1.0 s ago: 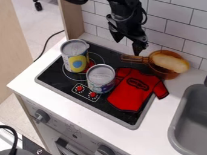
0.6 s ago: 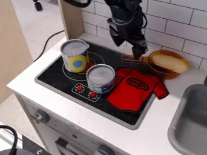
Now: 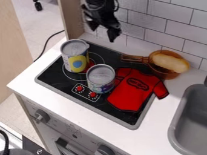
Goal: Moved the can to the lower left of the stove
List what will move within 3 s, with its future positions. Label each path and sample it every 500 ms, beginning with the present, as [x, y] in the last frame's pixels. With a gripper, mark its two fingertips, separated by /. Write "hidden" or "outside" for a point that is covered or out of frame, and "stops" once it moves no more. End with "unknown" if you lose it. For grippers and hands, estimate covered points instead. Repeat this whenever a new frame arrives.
tall yellow and blue can: [75, 56] [75, 56] [74, 57] [62, 61] [53, 65] [51, 66] [48, 67]
black robot gripper: [93, 31]/[112, 42] [81, 34]/[99, 44] [73, 36]/[89, 46] [62, 41]/[76, 50] [61, 43]/[74, 53] [71, 39]/[85, 49] [82, 35]/[96, 45]

